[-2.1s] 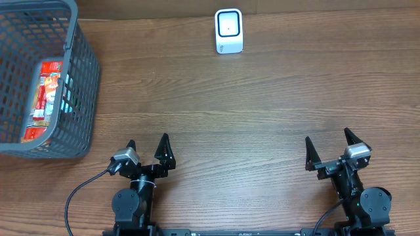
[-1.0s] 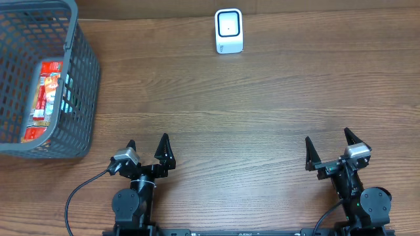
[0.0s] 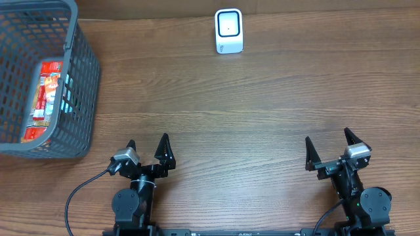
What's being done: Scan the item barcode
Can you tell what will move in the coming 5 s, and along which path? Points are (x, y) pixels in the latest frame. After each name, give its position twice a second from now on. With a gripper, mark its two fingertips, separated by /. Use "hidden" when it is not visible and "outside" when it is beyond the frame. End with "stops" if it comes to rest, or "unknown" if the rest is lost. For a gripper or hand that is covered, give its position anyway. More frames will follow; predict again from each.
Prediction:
robot's left gripper: (135, 142)/(164, 137) (135, 142)/(164, 137) (135, 142)/(164, 137) (135, 142)/(164, 137) (135, 142)/(164, 137) (135, 142)/(164, 137) (135, 142)/(164, 137) (140, 151)/(167, 145) (143, 137)/(172, 133) (173, 138)/(197, 128) (190, 136)/(190, 136)

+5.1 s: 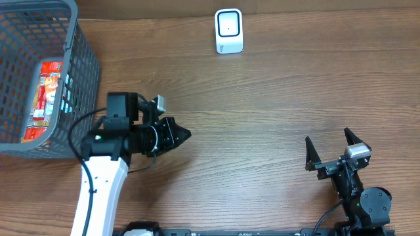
teal packet: (58, 97) hidden hidden (58, 97) (58, 97) (58, 97) (58, 97) (58, 97) (58, 97) (54, 93) (32, 71)
jar with green lid: (68, 98) hidden hidden (68, 98) (68, 98) (68, 98) (68, 98) (68, 98) (68, 98) (63, 93) (40, 69)
robot's left gripper: (188, 135)/(188, 135) (139, 86)/(139, 86) (102, 43)/(141, 30) (27, 55)/(65, 33) outside/(17, 53) (22, 90)/(50, 68) (50, 103)/(76, 86) (54, 106)/(79, 89) (60, 111)/(84, 94) (65, 108)/(78, 99) (44, 91)/(57, 82)

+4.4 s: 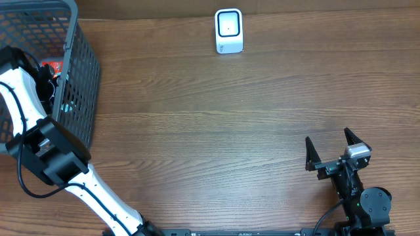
small orange box: hidden hidden hidden (91, 25) hidden hidden hidden hidden (259, 76) (259, 74) hidden
teal packet: (58, 97) (36, 76) (14, 54) (70, 41) (180, 66) (247, 98) (263, 111) (266, 116) hidden hidden hidden
jar with green lid: (68, 98) (44, 74) (21, 49) (84, 47) hidden (255, 119) (257, 123) (261, 130) (262, 133) stops
robot's left gripper: (66, 107)/(78, 99) (52, 99)/(65, 90) (7, 62)/(22, 48) (58, 57)/(75, 42) (182, 75)/(201, 69) (240, 110)/(256, 107) (253, 125)/(268, 123) (256, 129)/(273, 127) (252, 131)/(277, 128) (250, 127)/(278, 127) (249, 125)/(273, 128)

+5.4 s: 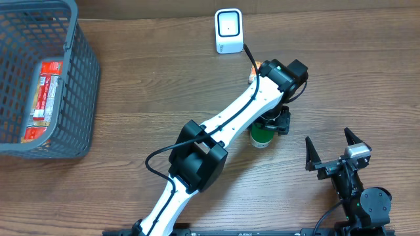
teal packet: hidden (264, 105) (264, 105) (264, 105) (264, 105) (264, 105) (264, 105) (264, 106) (262, 116) (254, 138) (252, 147)
jar with green lid: (261, 135) (272, 138) (275, 139) (278, 139) stops
robot's left gripper: (253, 131)/(278, 134) (264, 136)/(287, 140) (269, 137)/(293, 142) (271, 125)/(299, 128) (262, 98)/(266, 98) (255, 104)/(265, 104) (254, 103)/(265, 103) (253, 104)/(263, 104) (254, 114)/(254, 114) (241, 139)/(241, 139) (247, 145)/(247, 145)

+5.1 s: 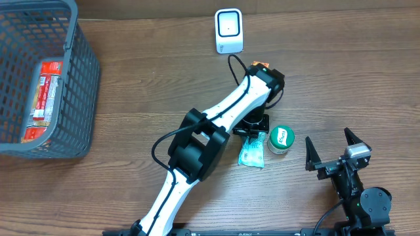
small orange box: (259, 74) (259, 74) (259, 74) (259, 74) (259, 74) (260, 75) (245, 94) (227, 115) (220, 124) (224, 123) (225, 123)
robot's left gripper: (247, 144)/(247, 144) (248, 143)/(249, 143) (236, 126)/(246, 126) (246, 86)/(260, 85) (251, 65)/(263, 65) (250, 74)/(262, 75) (251, 91)/(251, 91) (219, 115)/(219, 115) (208, 126)/(226, 128) (210, 124)/(226, 124) (215, 119)/(233, 119)

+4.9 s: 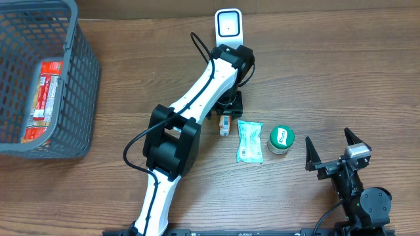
robot's left gripper: (211, 121)/(230, 121) (217, 120)/(237, 121) (216, 130)/(235, 131) (222, 127)/(232, 128) (222, 126)/(232, 126) (226, 119)/(232, 120) (217, 123)/(233, 125) (225, 127)/(232, 128) (223, 127)/(234, 128) (218, 123)/(237, 125) (174, 61)/(209, 59)

